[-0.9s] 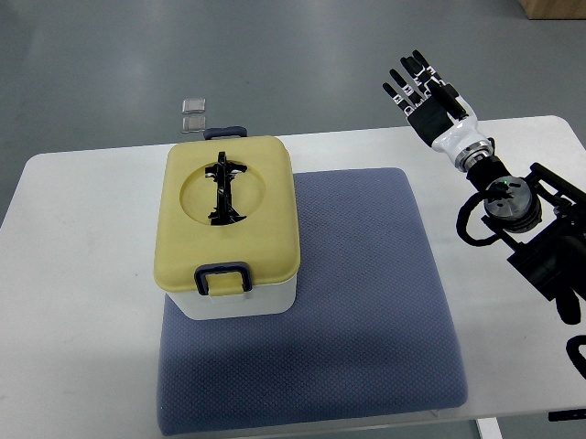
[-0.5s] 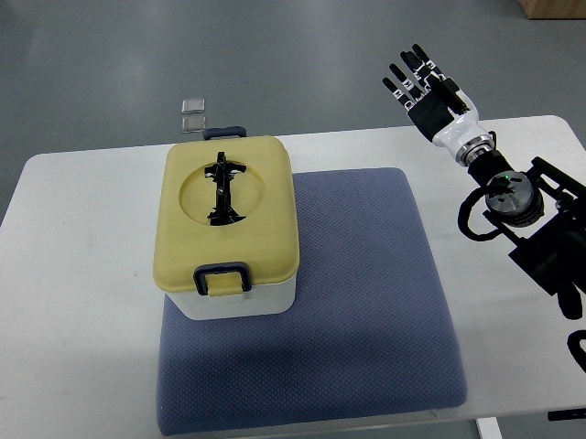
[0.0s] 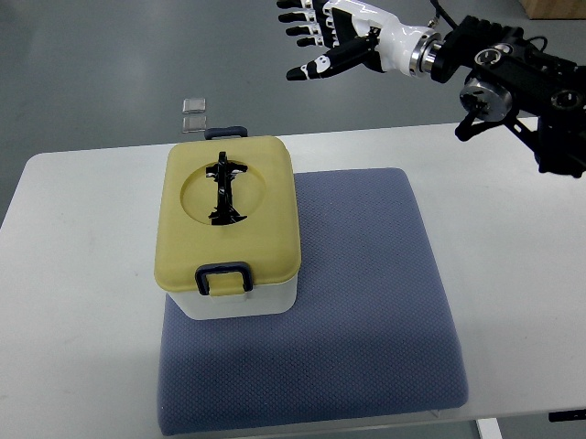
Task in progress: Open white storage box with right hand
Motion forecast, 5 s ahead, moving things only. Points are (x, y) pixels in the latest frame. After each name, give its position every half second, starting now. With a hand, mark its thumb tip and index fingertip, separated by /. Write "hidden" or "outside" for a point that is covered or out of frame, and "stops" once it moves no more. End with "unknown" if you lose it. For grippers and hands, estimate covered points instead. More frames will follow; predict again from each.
yellow box lid with black handle: (227, 211) (227, 211) (227, 211) (227, 211) (231, 187) (236, 162) (403, 152) (431, 231) (407, 243) (384, 254) (383, 257)
white and black robot hand: (288, 76)/(279, 17) (269, 151)/(180, 105) (266, 173)/(178, 149) (248, 190)/(176, 172) (257, 151)/(207, 140) (267, 111)/(240, 109) (419, 109)/(390, 111) (444, 194)/(418, 196) (423, 207)/(398, 208) (406, 219)/(380, 219) outside

